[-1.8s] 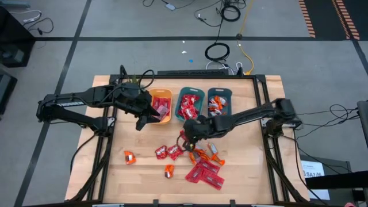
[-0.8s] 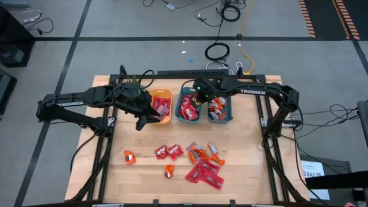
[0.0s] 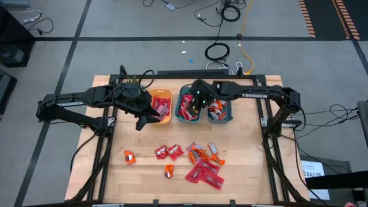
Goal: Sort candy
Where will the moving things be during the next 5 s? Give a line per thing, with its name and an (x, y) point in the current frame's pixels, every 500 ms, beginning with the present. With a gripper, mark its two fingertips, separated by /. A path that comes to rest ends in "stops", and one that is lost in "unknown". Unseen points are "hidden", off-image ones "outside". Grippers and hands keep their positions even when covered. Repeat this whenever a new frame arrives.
robot's right gripper: (188, 108)/(192, 103) (184, 122)/(186, 116) (184, 126)/(185, 120) (186, 124)/(186, 124) (182, 123)/(182, 122) (181, 122)/(182, 116) (183, 122)/(184, 116) (187, 122)/(187, 120) (190, 123)/(190, 123) stops

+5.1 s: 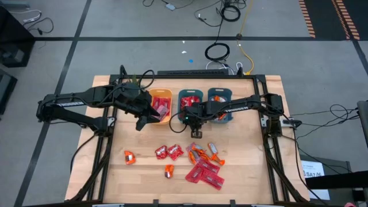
small red candy packet: (175, 152) (175, 152) (175, 152) (174, 152) (173, 152) (177, 146) (183, 124) (189, 97) (190, 100) stops
robot's right gripper: (191, 124)/(192, 123) (190, 122)/(190, 117) (173, 140)/(175, 132) (170, 148)/(171, 138) (174, 153)/(175, 145) (179, 148)/(179, 147) (183, 117)/(183, 116) (192, 97)/(192, 96) (190, 99)/(194, 95) (197, 106)/(202, 102) (204, 119)/(210, 114)

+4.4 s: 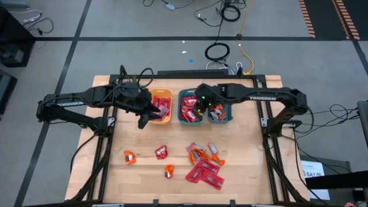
orange and silver candy: (213, 148) hidden hidden hidden hidden hidden hidden (214, 102) stops
robot's left gripper: (161, 111)/(161, 117) (160, 111)/(160, 120) (160, 110)/(160, 120) (159, 110)/(160, 120) (159, 110)/(160, 120) (157, 114)/(158, 123) (155, 111)/(160, 119) (153, 118)/(159, 124) (162, 133)/(167, 140) (161, 139)/(165, 148) (161, 140)/(164, 150)
robot's right gripper: (195, 107)/(200, 102) (203, 116)/(208, 111) (207, 134)/(214, 130) (212, 147)/(220, 146) (209, 150)/(215, 147) (214, 143)/(215, 142) (222, 111)/(222, 111) (222, 105)/(222, 104) (220, 106)/(221, 104) (220, 106)/(226, 103) (223, 116)/(228, 112)

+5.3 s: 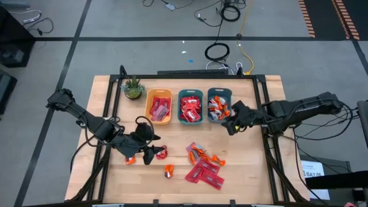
flat red candy bar: (195, 173) (195, 173) (195, 173) (195, 173) (195, 173) hidden hidden hidden (194, 125) (170, 97) (160, 94)
robot's left gripper: (161, 138)/(165, 149) (163, 135)/(168, 148) (167, 133)/(172, 146) (194, 153)/(197, 168) (204, 169)/(206, 185) (193, 166)/(198, 179) (190, 169)/(192, 174) (204, 165)/(204, 165) (197, 122)/(197, 122) (173, 101)/(173, 101) (162, 92)/(163, 92)
robot's right gripper: (222, 124)/(226, 120) (222, 136)/(227, 131) (231, 144)/(235, 139) (238, 154)/(241, 148) (242, 164)/(244, 157) (246, 168)/(247, 160) (247, 169)/(247, 160) (243, 165)/(243, 157) (239, 164)/(240, 156) (235, 157)/(237, 150) (233, 153)/(235, 146)

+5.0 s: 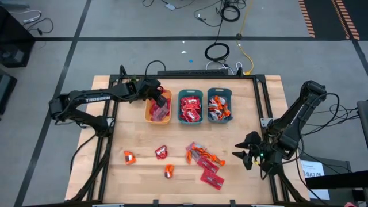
flat red candy bar: (160, 94) (160, 100) (160, 106) stops
robot's left gripper: (162, 92)/(163, 92) (162, 93)/(163, 93) (160, 93)/(164, 98) (161, 95)/(167, 102) (169, 101)/(175, 109) (184, 127)/(189, 137) (200, 148)/(204, 159) (206, 159)/(207, 168) (205, 164)/(205, 167) (212, 161)/(212, 161) (212, 156)/(213, 159)
robot's right gripper: (233, 153)/(235, 146) (230, 149)/(233, 144) (230, 149)/(233, 144) (230, 150)/(233, 144) (231, 150)/(234, 144) (235, 158)/(237, 151) (237, 160)/(239, 153) (237, 161)/(239, 154) (237, 161)/(239, 154) (237, 160)/(238, 153) (235, 158)/(237, 151)

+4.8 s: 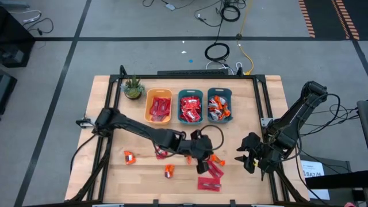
flat red candy bar: (214, 169) (214, 169) (214, 170) (210, 167) (198, 150) (174, 113) (166, 106) (162, 107) stops
robot's left gripper: (213, 154)/(213, 154) (211, 157)/(212, 164) (216, 166)/(215, 176) (211, 166)/(211, 173) (208, 159)/(209, 160) (183, 116)/(183, 117) (155, 102)/(155, 102) (158, 100)/(162, 102) (167, 109)/(170, 113) (180, 132)/(181, 139) (206, 164)/(205, 173)
robot's right gripper: (235, 158)/(237, 151) (235, 158)/(237, 151) (235, 159)/(237, 152) (235, 160)/(237, 153) (235, 159)/(237, 152) (232, 153)/(234, 146) (231, 151)/(234, 145) (231, 151)/(233, 145) (229, 156)/(230, 148) (229, 156)/(230, 148) (230, 159)/(231, 151)

